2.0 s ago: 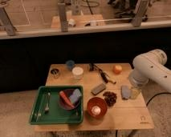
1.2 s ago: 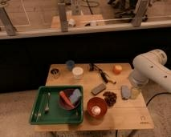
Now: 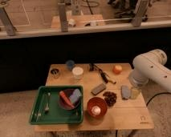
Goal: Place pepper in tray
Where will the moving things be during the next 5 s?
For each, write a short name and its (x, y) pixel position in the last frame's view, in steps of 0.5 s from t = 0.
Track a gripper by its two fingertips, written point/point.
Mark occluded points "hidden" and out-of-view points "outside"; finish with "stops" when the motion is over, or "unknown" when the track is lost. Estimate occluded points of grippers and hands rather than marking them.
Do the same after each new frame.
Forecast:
robot's right gripper: (132, 99)/(126, 80) (131, 100)/(124, 80) (116, 105)/(105, 85) (104, 113)/(87, 95) (104, 113)/(86, 96) (96, 100)/(79, 86) (92, 96)/(75, 83) (91, 96)/(75, 83) (92, 97)/(75, 83) (92, 96)/(75, 83) (87, 94)/(69, 85)

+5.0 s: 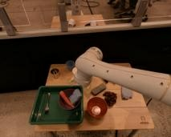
robot's right gripper: (87, 94)/(69, 85) (82, 93)/(63, 85) (80, 91)/(61, 85) (69, 87)/(50, 85) (68, 87)/(48, 87) (67, 90)/(48, 90) (67, 91)/(49, 91) (67, 91)/(49, 92) (68, 92)/(50, 93) (68, 93)/(51, 94) (68, 93)/(50, 95)

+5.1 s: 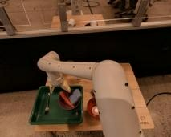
red chili pepper: (66, 100) (66, 100) (66, 100) (66, 100) (66, 100) (65, 99) (64, 100) (64, 99) (62, 97) (60, 95) (54, 97)
robot's right gripper: (68, 93)/(51, 95) (69, 94)/(51, 96) (68, 94)/(52, 97) (66, 95)/(54, 97) (65, 95)/(53, 97) (65, 95)/(53, 97) (63, 95)/(56, 97) (63, 95)/(56, 96) (64, 92)/(57, 93) (63, 89)/(55, 88) (57, 92)/(49, 90)

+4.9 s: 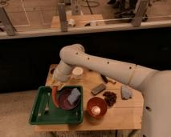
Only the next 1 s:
red chili pepper: (55, 96) (49, 100) (50, 102)
robot's right gripper: (59, 91)/(51, 89) (51, 94)/(42, 93) (56, 96)/(37, 94)

